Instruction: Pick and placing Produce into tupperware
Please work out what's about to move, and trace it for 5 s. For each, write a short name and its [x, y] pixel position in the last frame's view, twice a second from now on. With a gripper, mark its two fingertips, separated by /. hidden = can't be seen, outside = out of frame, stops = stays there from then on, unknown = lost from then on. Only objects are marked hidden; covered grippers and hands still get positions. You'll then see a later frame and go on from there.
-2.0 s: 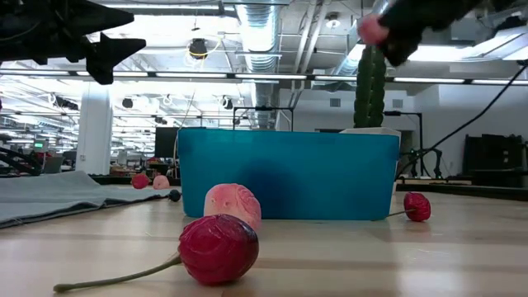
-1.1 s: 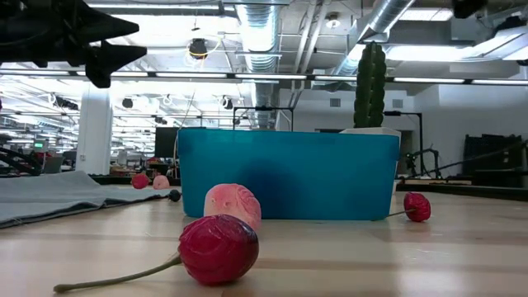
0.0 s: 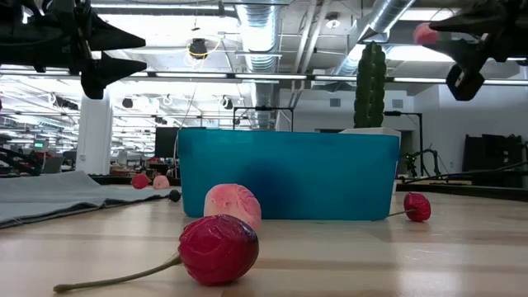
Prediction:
pink toy fruit: [427, 35] [419, 53] [412, 72] [392, 78] [368, 80] [345, 83] hidden hidden hidden hidden hidden
robot's left gripper: [147, 64]/[146, 44] [147, 65]/[146, 45] [147, 68]/[146, 50] [147, 70]/[146, 53] [147, 71]/[146, 53] [147, 71]/[146, 53] [147, 71]/[146, 53] [147, 71]/[146, 54] [147, 72]/[146, 55] [146, 74]/[146, 57] [147, 58]/[141, 34]
robot's right gripper: [430, 28]/[423, 44] [424, 36]/[420, 52] [417, 65]/[412, 73] [397, 102]/[395, 101] [375, 86]/[373, 88] [351, 75]/[347, 87] [322, 109]/[320, 120] [310, 133]/[310, 145] [303, 73]/[300, 90] outside outside

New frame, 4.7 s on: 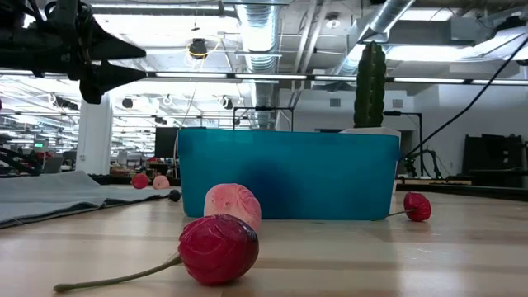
robot's left gripper: [146, 71]/[146, 53] [145, 52]/[133, 26] [145, 56]/[133, 30] [145, 61]/[134, 37] [146, 64]/[137, 41] stops
robot's right gripper: outside outside outside outside [472, 73]/[449, 90] [460, 150]/[439, 158] [452, 178]/[427, 186] [434, 200]/[402, 205] [428, 185]/[395, 195] [427, 209]/[397, 215] [428, 206]/[412, 209]

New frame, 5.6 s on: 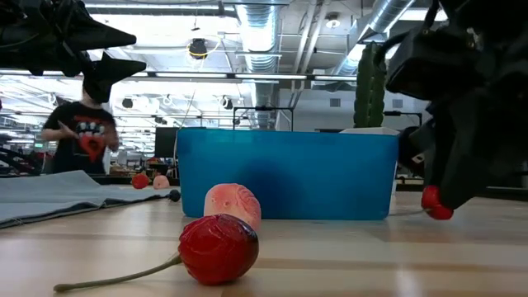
red cherry: [437, 203] [398, 129] [359, 56] [331, 30] [322, 77] [316, 106] hidden hidden hidden hidden hidden
robot's left gripper: [146, 65]/[136, 42] [146, 68]/[138, 47] [146, 70]/[140, 48] [147, 73]/[141, 50] [146, 78]/[144, 57] [146, 80]/[144, 60] [146, 81]/[143, 61] [146, 82]/[143, 63] [147, 78]/[143, 59] [146, 67]/[138, 47] [144, 59]/[131, 38]
robot's right gripper: [448, 199]/[432, 204] [464, 5]/[442, 27] outside [326, 17]/[324, 30] [326, 55]/[321, 63] [307, 122]/[304, 128] [295, 100]/[289, 115] [325, 12]/[313, 36] outside outside outside

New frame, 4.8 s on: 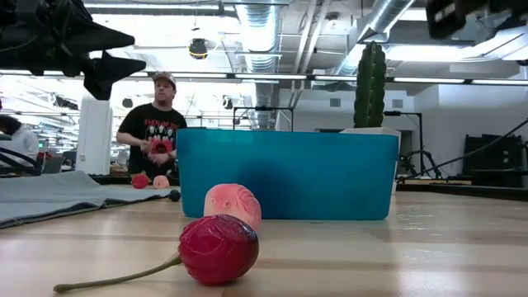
robot's left gripper: [145, 63]/[134, 42] [143, 47]/[128, 26] [152, 59]/[143, 40] [146, 105]/[154, 86] [142, 129]/[153, 110] [144, 133]/[161, 123] [161, 152]/[179, 150] [158, 175]/[176, 176] [155, 177]/[174, 177] [152, 180]/[170, 181] [157, 182]/[167, 182]
robot's right gripper: outside [446, 3]/[432, 15] [421, 55]/[412, 63] [413, 67]/[406, 74] [413, 67]/[406, 74] [413, 68]/[406, 75] [413, 73]/[407, 80] stops

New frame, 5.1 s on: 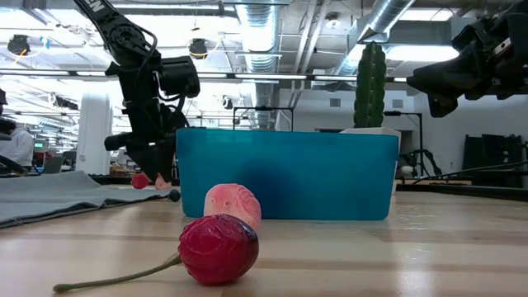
pink toy fruit: [163, 181] [166, 181] [187, 140] [208, 98] [200, 85] [195, 78] [202, 64] [211, 53] [206, 62] [206, 71] [216, 74]
robot's left gripper: [158, 182]/[167, 182] [162, 180]/[169, 181] [183, 154]/[188, 154] [211, 94]/[212, 88] [197, 87]/[197, 76] [191, 84]/[191, 71] [203, 61]/[201, 57] [203, 66]/[206, 71] [211, 64]/[211, 55] [194, 81]/[193, 68] [226, 113]/[226, 100]
robot's right gripper: [413, 76]/[407, 83] [413, 76]/[407, 83] [413, 76]/[407, 83] [414, 78]/[407, 86] [414, 78]/[407, 86] [414, 78]/[407, 86] [412, 80]/[406, 87] [413, 83]/[407, 90] stops

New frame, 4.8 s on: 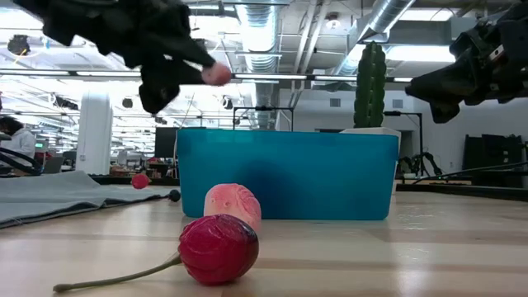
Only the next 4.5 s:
robot's left gripper: [215, 84]/[216, 71] [247, 136]/[249, 122] [266, 104]/[266, 80] [283, 31]/[280, 8] [190, 1]/outside [160, 27]/[144, 10] [155, 39]/[136, 20] stops
robot's right gripper: [411, 85]/[406, 92] [411, 86]/[406, 93] [411, 86]/[406, 93] [420, 67]/[412, 76] [434, 33]/[422, 44] [425, 30]/[412, 40] [445, 39]/[430, 52] outside outside outside

